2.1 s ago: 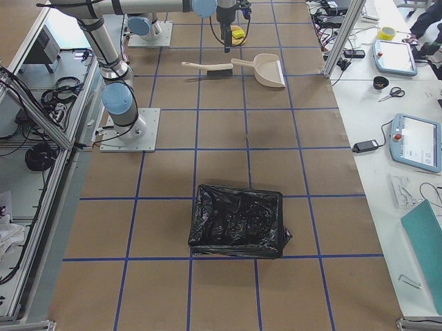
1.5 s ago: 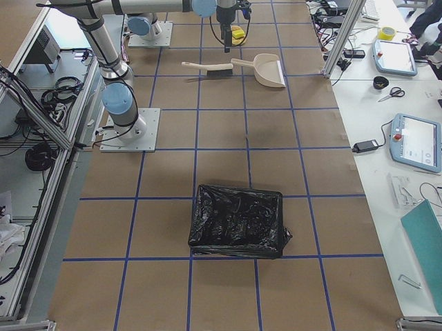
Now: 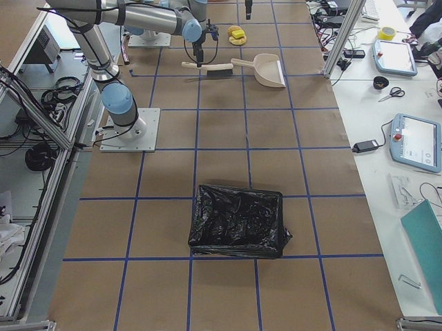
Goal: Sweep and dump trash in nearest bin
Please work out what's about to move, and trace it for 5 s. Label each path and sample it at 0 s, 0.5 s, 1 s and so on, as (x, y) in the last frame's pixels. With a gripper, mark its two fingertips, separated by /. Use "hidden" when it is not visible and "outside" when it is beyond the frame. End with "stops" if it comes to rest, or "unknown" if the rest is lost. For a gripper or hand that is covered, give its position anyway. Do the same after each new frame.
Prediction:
beige dustpan: (267, 70) (267, 70) (267, 70) (267, 70) (267, 72) (267, 74) (269, 66) (273, 48) (277, 31) (266, 19) (251, 11)
robot's left gripper: (247, 13)/(247, 22) (248, 36)/(249, 45) (246, 53)/(244, 62) (242, 59)/(240, 69) (239, 62)/(237, 70) (237, 65)/(236, 70) (239, 62)/(238, 66) (248, 45)/(247, 49) (253, 17)/(251, 20) outside outside
robot's right gripper: (195, 56)/(198, 67) (188, 58)/(191, 68) (187, 62)/(189, 70) (187, 64)/(189, 71) (188, 67)/(189, 70) (184, 67)/(184, 70) (181, 72)/(180, 74) (183, 71)/(181, 74) (187, 71)/(186, 73) (189, 71)/(187, 74) (191, 68)/(189, 71)

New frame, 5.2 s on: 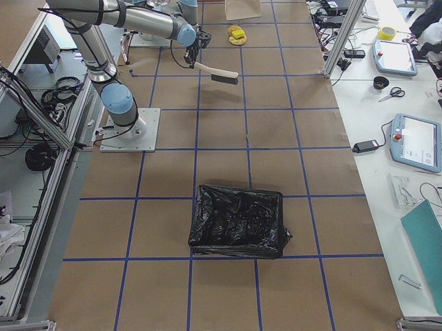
beige hand brush with black bristles: (218, 74) (226, 59) (227, 51) (227, 44) (227, 41) (225, 40) (223, 39) (223, 37) (227, 34) (228, 29) (229, 24)
beige dustpan: (243, 6) (235, 10) (233, 13) (232, 14) (234, 16) stops
yellow sponge: (238, 34) (238, 34) (238, 34) (238, 34) (238, 34) (238, 34) (238, 34) (239, 32) (241, 28) (240, 21) (239, 14)
golden croissant: (238, 41) (238, 41) (238, 41) (238, 41) (239, 40) (239, 40) (239, 40) (241, 39) (244, 34) (242, 27) (241, 20)
yellow-brown potato-like lump: (234, 30) (234, 30) (234, 30) (234, 30) (234, 30) (234, 30) (234, 30) (234, 29) (233, 27) (231, 21) (228, 14)
robot's right gripper: (193, 66)/(191, 69) (201, 53)/(199, 56) (205, 43)/(203, 46) (207, 36)/(205, 38) (208, 34)/(206, 36) (205, 31)/(203, 33) (202, 31)/(200, 33) (202, 31)/(200, 33) (206, 29)/(204, 31) stops

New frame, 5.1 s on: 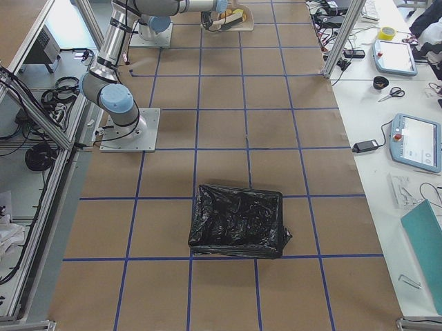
beige hand brush with black bristles: (229, 23) (231, 27) (232, 32) (225, 53) (219, 62) (214, 66) (210, 69) stops
beige dustpan: (235, 17) (236, 17) (237, 17) (242, 6) hidden hidden hidden hidden hidden hidden hidden
yellow sponge: (238, 12) (239, 13) (239, 14) (243, 3) hidden hidden hidden hidden hidden hidden hidden
golden croissant: (241, 18) (240, 19) (240, 20) (243, 7) hidden hidden hidden hidden hidden hidden hidden
yellow-brown potato-like lump: (227, 13) (228, 14) (229, 15) (231, 5) hidden hidden hidden hidden hidden hidden hidden
robot's right gripper: (206, 27)/(207, 30) (207, 27)/(207, 30) (207, 34)/(207, 37) (201, 51)/(200, 54) (196, 66)/(195, 69) (189, 67)/(189, 70) (186, 67)/(185, 70) stops

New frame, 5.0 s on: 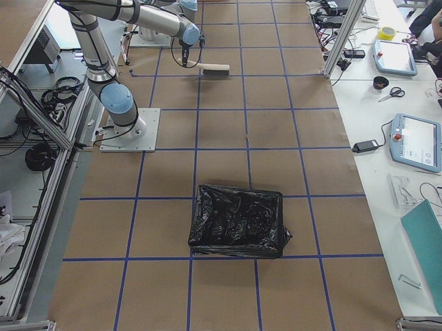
beige dustpan: hidden hidden hidden hidden hidden (261, 2) (268, 11) (274, 20) (275, 27) (274, 37) (274, 53)
robot's left gripper: outside outside outside outside outside outside outside (247, 8)/(246, 11) (247, 12)/(245, 15) (246, 25)/(245, 28) (245, 41)/(244, 45)
robot's right gripper: (185, 64)/(184, 67) (184, 64)/(184, 67) (184, 65)/(183, 68) (183, 65)/(183, 68) (184, 65)/(183, 69) (184, 62)/(183, 70) (185, 63)/(184, 70) (192, 58)/(191, 66) (201, 52)/(201, 61) (210, 49)/(212, 59) (220, 50)/(223, 61)

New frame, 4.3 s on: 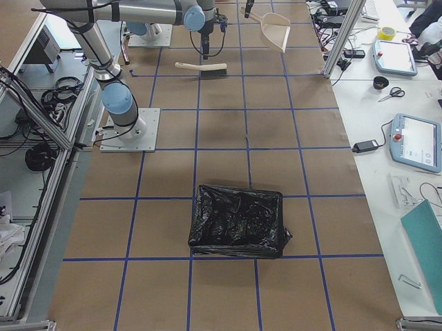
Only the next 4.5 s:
beige dustpan: (274, 30) (274, 46) (273, 57) (271, 64) (269, 71) stops
robot's left gripper: (246, 18)/(245, 21) (246, 34)/(245, 37) (245, 49)/(245, 52) (244, 58)/(243, 61) (240, 62)/(239, 65) (237, 58)/(237, 66) (245, 40)/(245, 49) (250, 4)/(249, 12) outside outside
robot's right gripper: (206, 49)/(206, 59) (216, 49)/(218, 60) (225, 50)/(228, 61) (230, 49)/(233, 60) stops

